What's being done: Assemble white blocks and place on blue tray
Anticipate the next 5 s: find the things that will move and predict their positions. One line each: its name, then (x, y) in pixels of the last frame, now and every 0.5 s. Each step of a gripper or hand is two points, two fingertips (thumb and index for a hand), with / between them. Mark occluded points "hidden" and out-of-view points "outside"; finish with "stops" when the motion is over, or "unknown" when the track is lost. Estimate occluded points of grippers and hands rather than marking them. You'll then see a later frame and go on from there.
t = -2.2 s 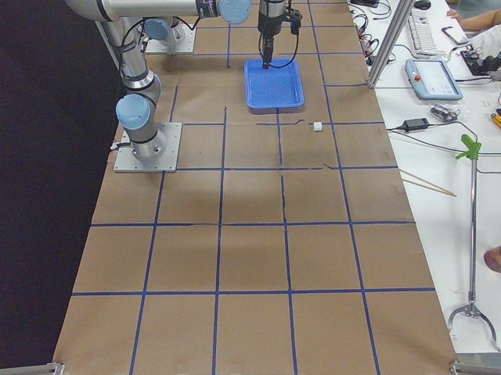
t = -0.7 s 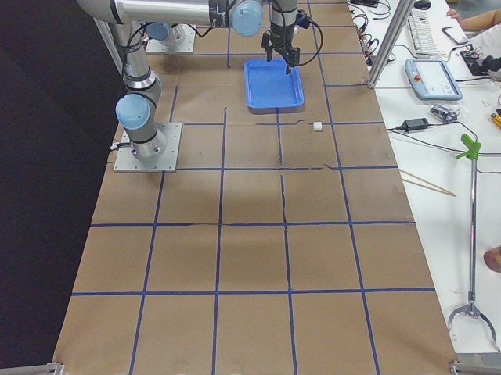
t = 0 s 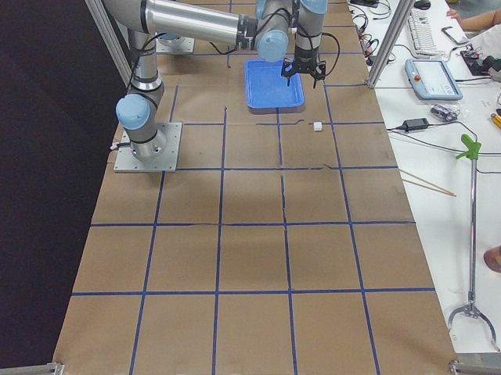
white block: (318, 127) hidden hidden hidden hidden hidden (318, 126) (319, 126) (320, 115) (319, 104) (312, 103)
white block: hidden hidden hidden (294, 30) (294, 29) (294, 27) (293, 28) (286, 43) hidden hidden hidden
robot's left gripper: (279, 5)/(283, 14) (287, 17)/(290, 26) (289, 22)/(290, 31) (292, 24)/(293, 32) (293, 27)/(293, 32) (294, 27)/(294, 31) (293, 25)/(292, 29) (287, 40)/(282, 43) (277, 58)/(270, 59) (276, 73)/(269, 74) (275, 78)/(268, 79)
robot's right gripper: (289, 85)/(313, 87) (309, 98)/(331, 96) (314, 109)/(334, 108) (311, 120)/(332, 120) (309, 125)/(329, 124) (309, 126)/(328, 125) (312, 127)/(323, 126) (315, 126)/(323, 126) (321, 118)/(329, 118) (315, 104)/(323, 104) (308, 102)/(316, 102)

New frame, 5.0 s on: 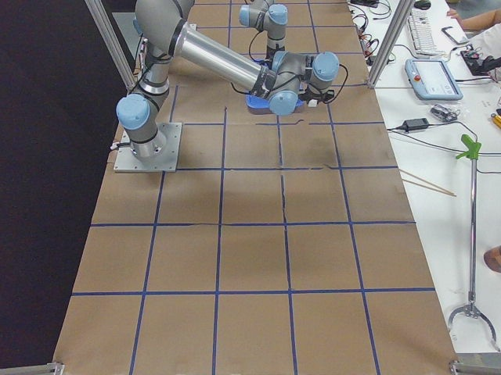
white block: (312, 103) (310, 102) (307, 101) (303, 98) (293, 88) (284, 81) (279, 84) (275, 87) stops
human hand: (452, 11)/(447, 15) (452, 11)/(447, 15) (452, 11)/(447, 15) (452, 11)/(447, 15) (452, 11)/(447, 15) (452, 11)/(447, 15) (452, 11)/(447, 15) (454, 14)/(450, 18) (467, 33)/(469, 37) (474, 44)/(479, 49) (474, 46)/(479, 51)
robot's left gripper: (275, 78)/(269, 79) (274, 79)/(266, 80) (278, 76)/(263, 77) (277, 50)/(261, 51) (259, 7)/(241, 8) outside outside outside stops
robot's right gripper: (308, 102)/(316, 102) (308, 101)/(316, 102) (306, 101)/(314, 102) (298, 96)/(306, 97) (289, 83)/(296, 83) (280, 82)/(287, 82) (274, 85)/(281, 84) (271, 87)/(277, 87) stops

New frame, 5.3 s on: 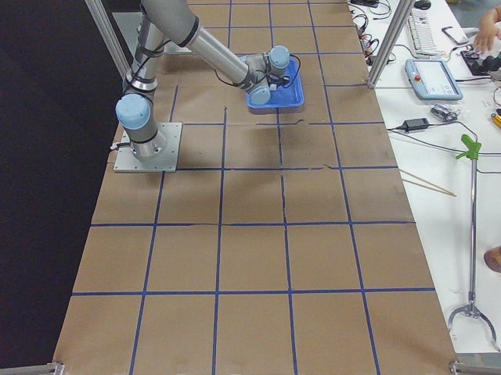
robot's right gripper: (269, 86)/(276, 87) (269, 85)/(275, 85) (268, 85)/(275, 85) (267, 86)/(274, 87) (267, 86)/(274, 86) (267, 86)/(274, 86) (267, 86)/(274, 86) (266, 86)/(275, 86) (265, 85)/(277, 85) (270, 78)/(288, 81) (276, 73)/(293, 82)

